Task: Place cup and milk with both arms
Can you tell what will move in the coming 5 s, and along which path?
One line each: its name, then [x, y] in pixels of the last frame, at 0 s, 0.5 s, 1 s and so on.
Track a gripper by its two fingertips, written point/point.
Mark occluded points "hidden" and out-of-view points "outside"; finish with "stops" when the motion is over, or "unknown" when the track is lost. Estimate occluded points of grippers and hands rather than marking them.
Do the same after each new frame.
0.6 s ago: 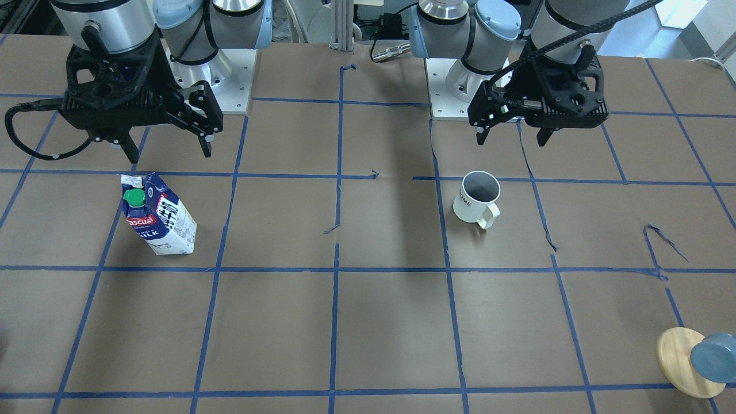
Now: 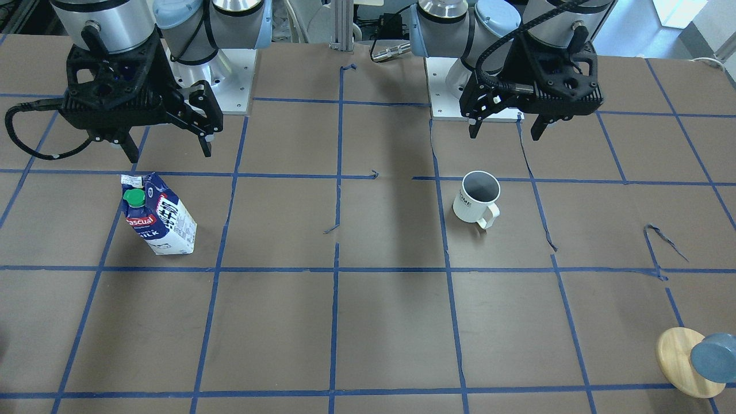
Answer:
white mug: [477, 199] [477, 199] [477, 199] [477, 199] [477, 199] [477, 199] [475, 199] [465, 210] [452, 226] [402, 271] [353, 305]
robot's left gripper: [534, 138]/[478, 136] [535, 134]/[479, 133] [536, 132]/[480, 131] [537, 136]/[481, 135] [516, 157]/[466, 157] [485, 187]/[444, 186] [467, 190]/[445, 190] [458, 194]/[457, 194] [447, 218]/[445, 219] [395, 272]/[394, 273] [333, 317]/[331, 318]
robot's right gripper: [207, 155]/[141, 160] [207, 155]/[140, 159] [202, 156]/[136, 161] [201, 157]/[135, 162] [187, 162]/[122, 166] [151, 186]/[94, 188] [147, 203]/[97, 203] [157, 205]/[110, 205] [162, 201]/[120, 201] [157, 202]/[134, 202] [148, 199]/[132, 200]

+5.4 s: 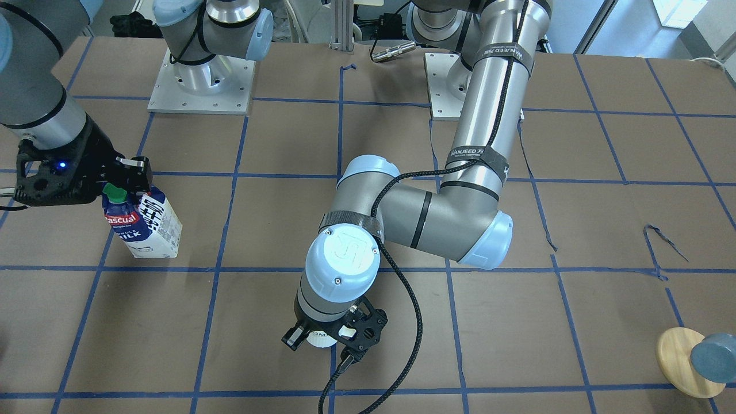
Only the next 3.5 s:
blue and white milk carton: [144, 220] [178, 249] [212, 279] [244, 301] [270, 313] [283, 312] stops
robot's left gripper: [313, 326]/[311, 328] [343, 322]/[321, 350] [415, 268]/[379, 293] [478, 189]/[437, 199] [498, 172]/[450, 171] [511, 175]/[453, 165] [513, 163]/[456, 153] [516, 163]/[458, 153]
robot's right gripper: [142, 200]/[126, 201] [136, 215]/[118, 217] [197, 252]/[179, 253] [254, 288]/[238, 290] [273, 295]/[257, 296] [284, 293]/[269, 294] [297, 291]/[255, 293] [282, 288]/[226, 292]

